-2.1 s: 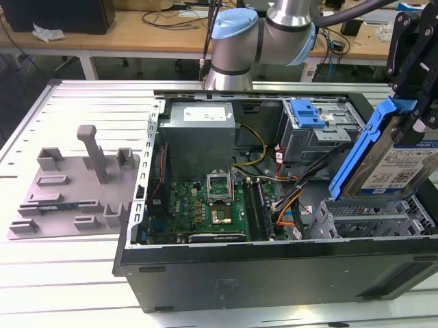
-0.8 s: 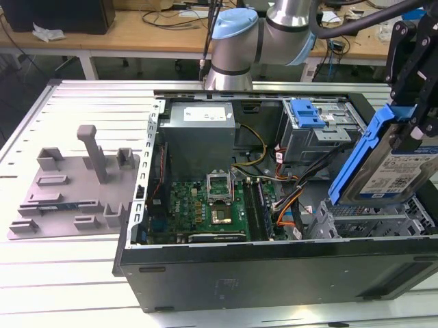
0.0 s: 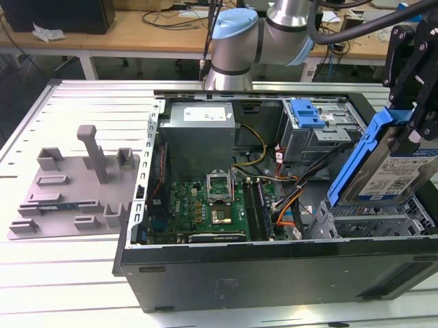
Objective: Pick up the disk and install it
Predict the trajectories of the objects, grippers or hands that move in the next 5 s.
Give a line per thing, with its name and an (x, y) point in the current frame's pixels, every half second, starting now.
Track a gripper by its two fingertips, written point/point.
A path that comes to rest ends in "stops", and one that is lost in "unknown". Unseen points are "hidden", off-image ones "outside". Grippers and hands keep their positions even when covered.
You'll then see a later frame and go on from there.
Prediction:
hard disk in blue caddy: (393, 163) (393, 165) (392, 166) (391, 168) (386, 175) (381, 182) (375, 190) (370, 197) (365, 205) (360, 213) (354, 221)
gripper: (390, 126)/(401, 143) (390, 128)/(401, 145) (389, 130)/(401, 147) (389, 132)/(401, 149) (388, 136)/(399, 153) (385, 140)/(396, 157) (382, 145)/(392, 162) (369, 165)/(378, 181) (368, 163)/(379, 184) stops

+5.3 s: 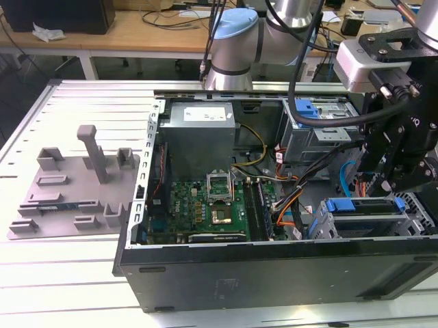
gripper: (368, 164)/(379, 185) (368, 164)/(379, 185) (365, 160)/(376, 180) (354, 143)/(365, 160) (352, 138)/(363, 154) (360, 138)/(371, 153) (368, 143)/(380, 158) (369, 143)/(380, 158) (372, 141)/(383, 155) (378, 138)/(389, 152) (390, 136)/(401, 149)

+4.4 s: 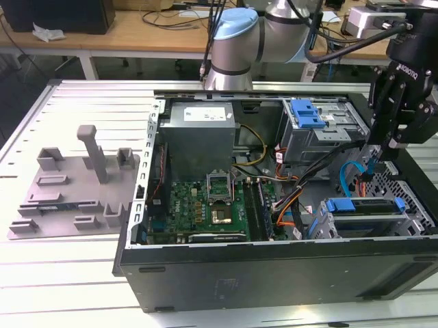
gripper: (376, 139)/(387, 152) (387, 137)/(398, 150) (391, 139)/(402, 152) (391, 145)/(400, 157) (382, 143)/(391, 154) (379, 148)/(387, 159) (379, 150)/(387, 162) (377, 152)/(385, 163) (376, 155)/(382, 163) stops

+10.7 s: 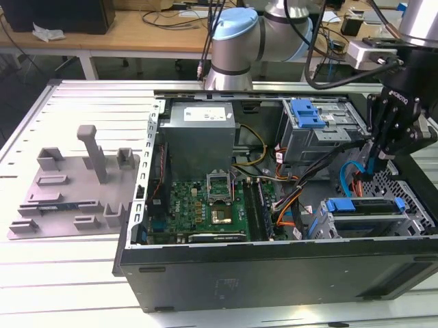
black power connector with orange wires: (363, 178) (363, 178) (363, 178) (364, 179) (364, 179) (365, 180) (366, 181) (366, 182) (367, 183) (368, 183) (371, 185)
gripper: (375, 160)/(377, 163) (375, 161)/(377, 164) (377, 163)/(379, 166) (379, 167)/(381, 170) (379, 168)/(381, 171) (380, 169)/(382, 172) (381, 171)/(383, 174) (383, 174)/(385, 177) (384, 175)/(386, 178) stops

